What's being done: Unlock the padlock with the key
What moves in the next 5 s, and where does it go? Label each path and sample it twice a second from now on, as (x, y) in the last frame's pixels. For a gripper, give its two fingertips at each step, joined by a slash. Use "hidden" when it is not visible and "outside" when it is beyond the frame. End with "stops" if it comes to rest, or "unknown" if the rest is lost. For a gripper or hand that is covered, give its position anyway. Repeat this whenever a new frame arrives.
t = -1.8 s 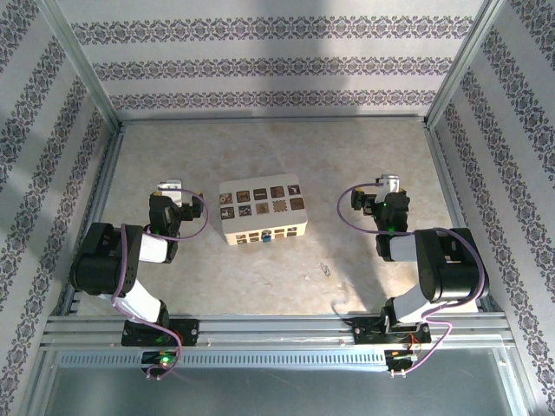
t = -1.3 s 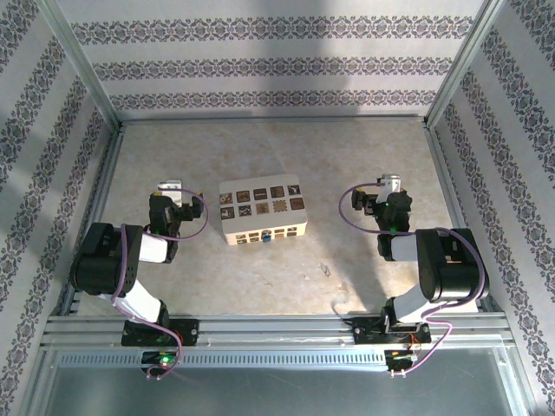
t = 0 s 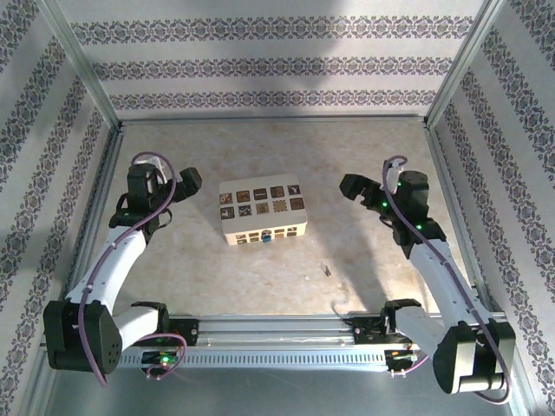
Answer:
cream box with picture tiles: (263, 210) (263, 210) (264, 209) (270, 202) (278, 191) stops
small blue padlock: (266, 237) (266, 237) (267, 236) (269, 230) (270, 217) stops
robot's left gripper: (168, 185)/(195, 174) (199, 214)/(220, 198) (221, 223)/(241, 208) (231, 210)/(252, 197) (240, 188)/(262, 176) (240, 175)/(263, 165) (203, 173)/(231, 166) (194, 173)/(223, 165) stops
robot's right gripper: (343, 179)/(364, 188) (307, 198)/(331, 203) (287, 211)/(310, 215) (285, 208)/(309, 213) (289, 205)/(313, 210) (308, 202)/(334, 207) (331, 238)/(351, 241) (328, 270)/(340, 271) (327, 274)/(335, 274) (326, 275)/(331, 274) (327, 275)/(329, 275)

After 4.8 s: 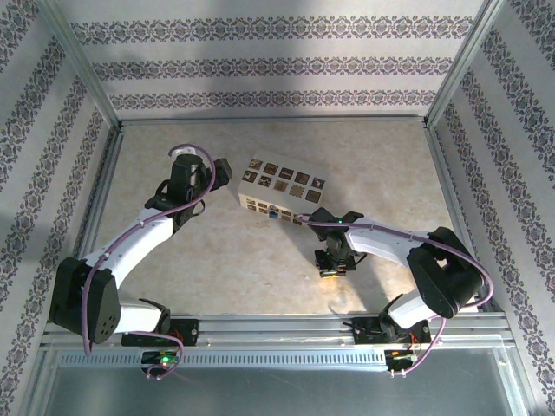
small metal key: hidden hidden hidden hidden (326, 192) (325, 191) (324, 190) (325, 188) (326, 184) (319, 175) (305, 161)
robot's left gripper: (194, 174)/(222, 164) (192, 172)/(221, 163) (189, 168)/(219, 159) (215, 158)/(238, 152) (278, 157)/(292, 161) (316, 171)/(325, 174) (325, 171)/(331, 174) (327, 174)/(330, 176) (329, 177)/(330, 177) (314, 152)/(314, 152) (306, 150)/(306, 150)
robot's right gripper: (327, 275)/(330, 275) (328, 275)/(328, 275) (331, 259)/(331, 259) (333, 215)/(333, 215) (327, 195)/(327, 195) (325, 191)/(325, 191) (325, 192)/(325, 192) (327, 190)/(327, 190) (327, 191)/(330, 189) (333, 183)/(349, 178) (317, 171)/(323, 166)

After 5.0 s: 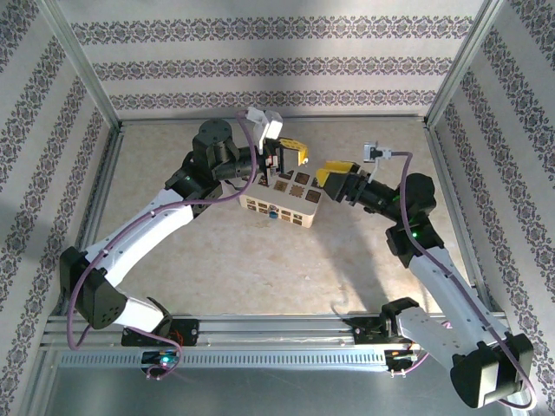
robot's left gripper: (306, 150)/(306, 150) (308, 154)/(308, 154) (308, 154)/(308, 154) (308, 155)/(308, 155) (310, 156)/(310, 156) (309, 155)/(309, 155) (304, 150)/(307, 155) (243, 148)/(262, 155) (237, 205)/(257, 207) (247, 215)/(264, 214) (249, 217)/(266, 216)
robot's right gripper: (317, 171)/(324, 166) (309, 174)/(313, 168) (307, 169)/(310, 165) (306, 166)/(308, 164) (305, 166)/(306, 165) (306, 165)/(306, 165) (307, 168)/(307, 168) (308, 182)/(308, 182) (301, 192)/(301, 192) (303, 198)/(303, 198) (302, 201)/(302, 201)

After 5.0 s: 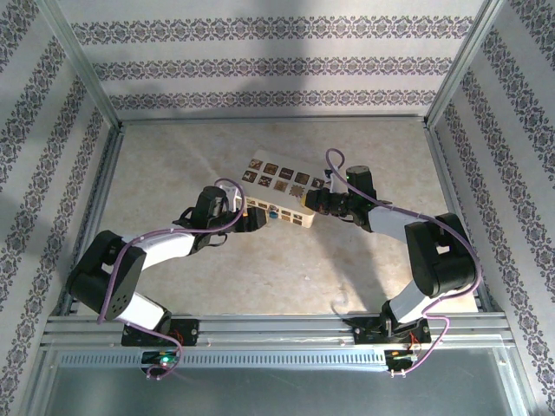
robot's left gripper: (249, 217)/(266, 216) (259, 224)/(273, 224) (265, 220)/(276, 221) (267, 216)/(279, 219) (264, 212)/(276, 215) (273, 214)/(283, 217) (274, 214)/(284, 215) (275, 213)/(283, 212) (271, 210)/(278, 208) stops

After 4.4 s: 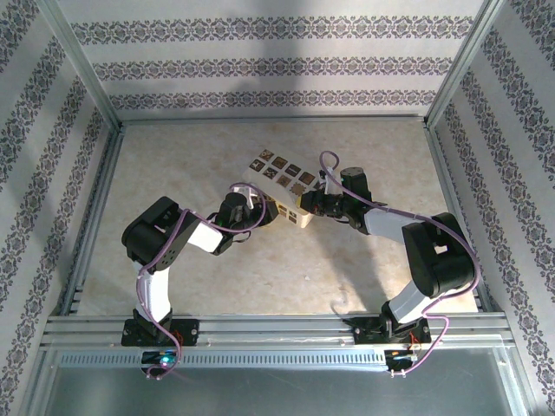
cream box with picture tiles: (284, 185) (286, 184) (288, 184) (289, 185) (292, 187) stops
small metal key: hidden hidden hidden (302, 210) (298, 227) (296, 235) (296, 227) (295, 223) (294, 218) (294, 215) (293, 213)
robot's left gripper: (270, 208)/(277, 206) (272, 206)/(278, 204) (273, 205)/(278, 204) (274, 206)/(278, 205) (277, 211)/(280, 210) (280, 211)/(284, 210) stops
robot's right gripper: (297, 202)/(297, 202) (296, 203)/(296, 203) (296, 203)/(296, 203) (301, 207)/(301, 207) (300, 234)/(300, 234) (302, 240)/(302, 240) (300, 232)/(300, 232) (298, 229)/(298, 229) (296, 226)/(296, 226) stops

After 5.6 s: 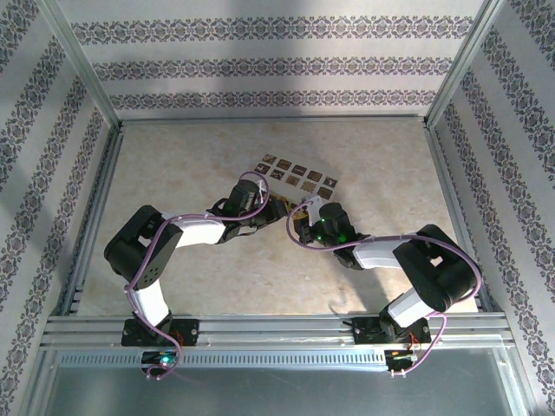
robot's left gripper: (283, 211)/(287, 210) (283, 211)/(287, 210) (283, 211)/(287, 210) (283, 211)/(287, 209) (283, 211)/(286, 209) (282, 210)/(285, 208) (280, 208)/(284, 206) (281, 207)/(284, 205) (281, 206)/(284, 204) (281, 211)/(286, 208) (271, 209)/(281, 204)
robot's right gripper: (295, 220)/(295, 220) (295, 220)/(295, 220) (295, 221)/(295, 221) (295, 220)/(295, 220) (293, 219)/(293, 219) (292, 216)/(292, 216) (289, 215)/(289, 215) stops

